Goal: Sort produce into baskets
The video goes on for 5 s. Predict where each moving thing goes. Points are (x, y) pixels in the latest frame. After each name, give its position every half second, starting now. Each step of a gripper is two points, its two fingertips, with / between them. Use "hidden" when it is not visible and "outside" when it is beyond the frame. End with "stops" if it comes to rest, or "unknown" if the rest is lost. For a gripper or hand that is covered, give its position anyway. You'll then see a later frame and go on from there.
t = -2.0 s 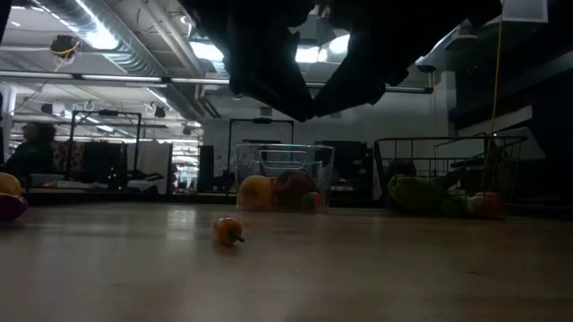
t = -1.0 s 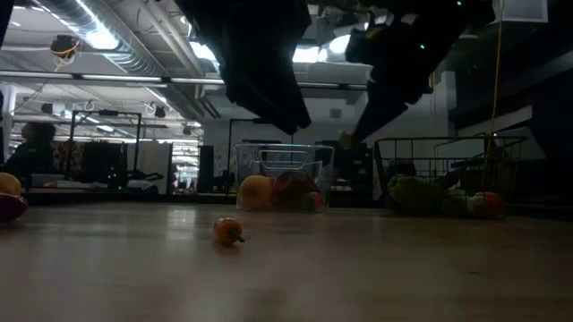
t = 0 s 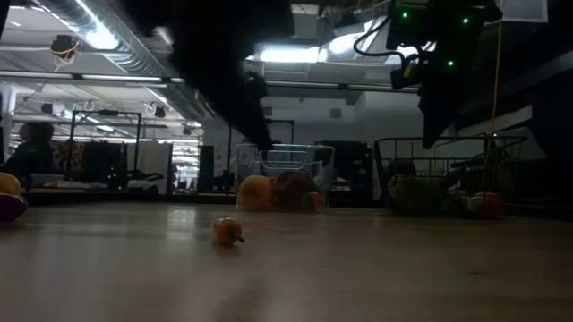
small orange pepper: (227, 232) (227, 232) (228, 231) (238, 227) (273, 201) (336, 141) (369, 92) (379, 73) stops
robot's left gripper: (268, 148)/(256, 134) (249, 199)/(209, 201) (242, 233)/(205, 242) (230, 236)/(218, 239) (276, 206)/(270, 206) (345, 136)/(347, 134) (373, 94)/(376, 90) (383, 73)/(386, 69) stops
robot's right gripper: (424, 148)/(425, 144) (417, 151)/(418, 148) (417, 152)/(418, 148) (418, 152)/(418, 148) (412, 144)/(411, 142) (390, 102)/(391, 113) (386, 66)/(383, 88) (403, 51)/(393, 79) (398, 52)/(391, 73) (398, 58)/(396, 64) (397, 61)/(397, 62)

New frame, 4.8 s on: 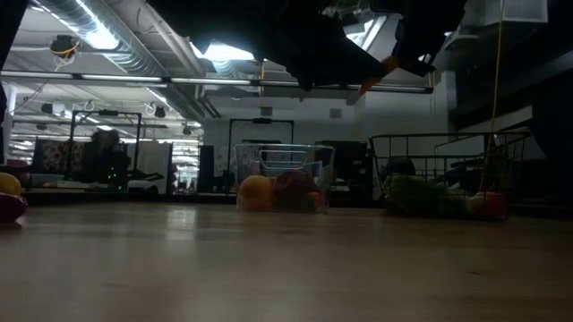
small orange pepper: (380, 74) (383, 76) (420, 97) (440, 168) (446, 188) stops
green brussels sprout: hidden hidden hidden hidden hidden hidden hidden hidden (168, 199) (366, 82) hidden
robot's left gripper: (383, 74)/(385, 70) (379, 79)/(387, 69) (368, 103)/(375, 93) (238, 111)/(231, 90) outside outside outside outside (177, 209)/(160, 210) (369, 84)/(377, 77) (382, 81)/(393, 75)
robot's right gripper: (397, 61)/(397, 62) (393, 64)/(393, 64) (425, 86)/(425, 86) (447, 113)/(446, 112) (451, 118)/(446, 116) (443, 118)/(440, 116) (443, 118)/(440, 116) (439, 117)/(436, 115) (410, 101)/(408, 109) (398, 85)/(395, 99) (370, 24)/(369, 42)

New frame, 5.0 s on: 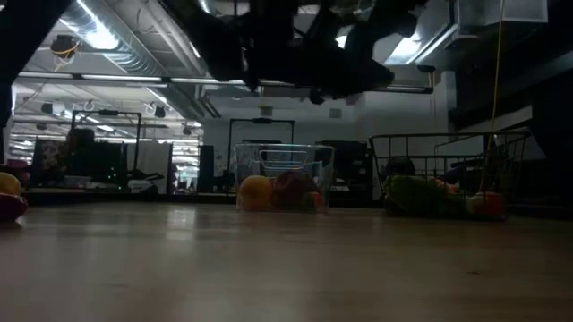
purple sweet potato: (7, 207) (7, 207) (7, 207) (7, 207) (7, 207) (7, 207) (18, 207) (70, 202) (223, 150) (297, 105) (320, 78)
robot's left gripper: (382, 81)/(393, 75) (395, 106)/(410, 101) (377, 109)/(395, 105) (222, 111)/(224, 103) (56, 151)/(32, 152) (3, 194)/outside outside (45, 217)/(41, 218) (235, 162)/(241, 149) (310, 110)/(317, 92) (330, 85)/(336, 64)
robot's right gripper: (370, 24)/(369, 42) (371, 23)/(371, 40) (376, 31)/(376, 46) (381, 37)/(381, 51) (383, 38)/(381, 51) (362, 65)/(358, 76) (358, 107)/(352, 115) (344, 124)/(337, 132) (328, 110)/(320, 119) (324, 88)/(317, 88) (329, 78)/(326, 75)

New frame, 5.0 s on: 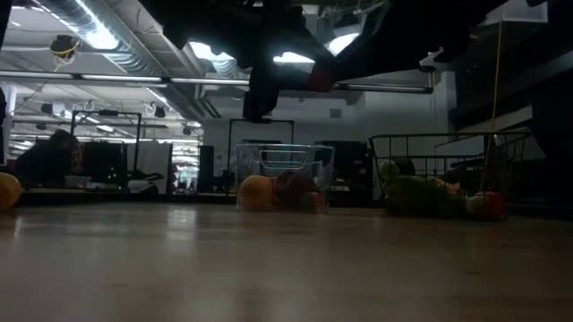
purple sweet potato: (320, 78) (321, 75) (321, 74) (357, 76) (392, 79) (403, 97) (414, 114) (426, 155) (431, 178) stops
robot's left gripper: (330, 85)/(336, 64) (331, 83)/(337, 62) (330, 83)/(338, 53) (313, 102)/(318, 62) (295, 127)/(299, 95) (217, 124)/(222, 103) (94, 122)/(102, 114) (29, 113)/(50, 113) outside outside outside
robot's right gripper: (329, 78)/(326, 75) (328, 77)/(325, 74) (327, 75)/(325, 74) (343, 84)/(339, 81) (393, 82)/(392, 74) (417, 119)/(416, 113) (420, 123)/(418, 117) (421, 126)/(418, 116) stops

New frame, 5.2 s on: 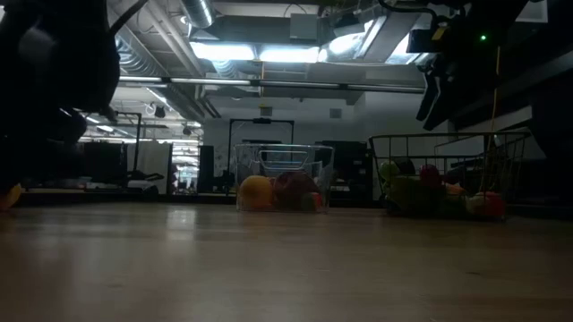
tan ginger-like vegetable: hidden (2, 204) (197, 136) (341, 78) (381, 93) (400, 155) (401, 165) stops
green cucumber: hidden hidden (3, 199) (3, 199) (3, 199) (3, 199) (3, 199) (3, 199) (3, 199) (4, 197) (17, 191)
robot's left gripper: outside outside (192, 149)/(216, 140) (338, 79)/(352, 59) (377, 95)/(388, 75) (390, 96)/(409, 73) (385, 95)/(405, 73) (218, 115)/(223, 101) (71, 112)/(31, 96) outside outside
robot's right gripper: (424, 128)/(418, 120) (424, 128)/(418, 120) (424, 128)/(418, 120) (411, 102)/(407, 97) (401, 79)/(400, 78) (402, 80)/(400, 78) (408, 83)/(404, 81) stops

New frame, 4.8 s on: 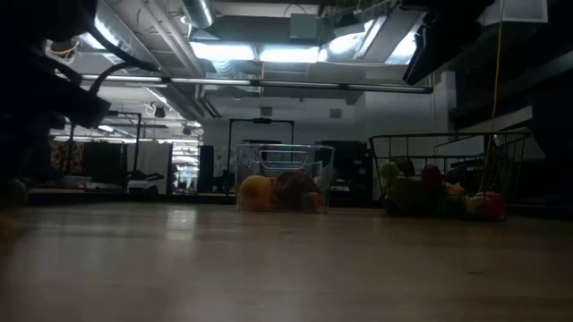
small orange pepper: (449, 190) (449, 190) (449, 190) (449, 190) (449, 190) (449, 190) (449, 190) (472, 191) stops
purple sweet potato: (432, 178) (432, 178) (432, 178) (432, 178) (432, 178) (432, 178) (433, 178) (441, 184) stops
green cucumber: (5, 196) (34, 185) (186, 157) (341, 73) (391, 79) (382, 87) (383, 110) (438, 169) stops
robot's left gripper: outside outside (258, 130)/(265, 114) (340, 44)/(346, 28) (378, 46)/(385, 34) (375, 50)/(383, 40) (372, 71)/(381, 63) (369, 80)/(385, 67) (333, 87)/(346, 79) (179, 105)/(179, 100) (67, 148)/(53, 147)
robot's right gripper: (408, 83)/(404, 81) (408, 83)/(404, 81) (408, 83)/(404, 81) (407, 83)/(404, 81) (407, 84)/(404, 81) (407, 83)/(404, 81) (407, 83)/(404, 81) (407, 83)/(404, 81) (407, 83)/(404, 81) (408, 83)/(404, 81) (440, 50)/(435, 62)

